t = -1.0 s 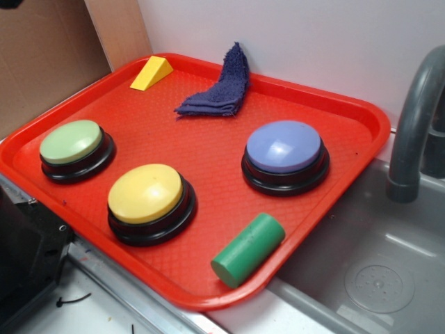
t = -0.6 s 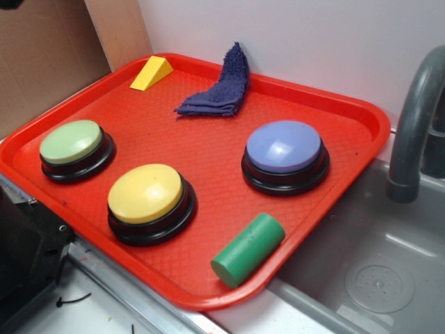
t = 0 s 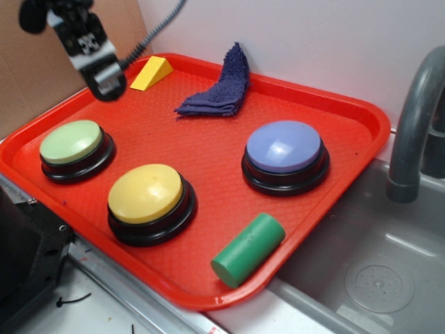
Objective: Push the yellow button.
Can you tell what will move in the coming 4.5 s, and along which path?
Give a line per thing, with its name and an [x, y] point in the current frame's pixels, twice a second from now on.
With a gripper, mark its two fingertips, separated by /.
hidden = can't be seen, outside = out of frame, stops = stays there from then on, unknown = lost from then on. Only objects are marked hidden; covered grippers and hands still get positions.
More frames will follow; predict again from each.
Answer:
robot's right gripper: [98, 57]/[121, 89] [146, 122]/[165, 155] [166, 169]/[181, 206] [182, 180]/[195, 219] [168, 169]/[181, 209] [151, 151]/[165, 193] [137, 136]/[149, 178] [120, 112]/[133, 151] [104, 95]/[118, 132] [98, 83]/[112, 118]

